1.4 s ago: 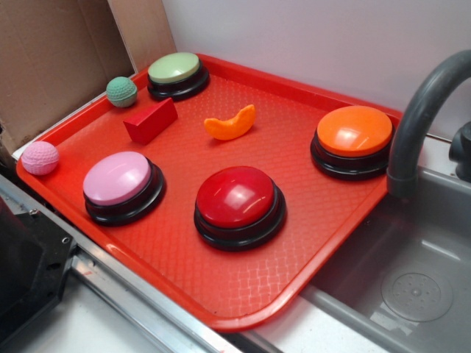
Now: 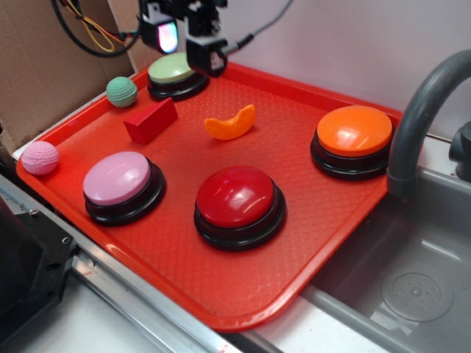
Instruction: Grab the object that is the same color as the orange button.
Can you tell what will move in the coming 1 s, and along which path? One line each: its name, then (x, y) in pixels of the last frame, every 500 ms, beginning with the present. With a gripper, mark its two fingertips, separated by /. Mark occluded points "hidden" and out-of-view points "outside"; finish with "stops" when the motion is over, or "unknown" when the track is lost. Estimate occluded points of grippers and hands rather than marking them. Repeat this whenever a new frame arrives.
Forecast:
robot's right gripper: (169, 55)/(208, 71) (194, 86)/(220, 110) (193, 118)/(218, 141)

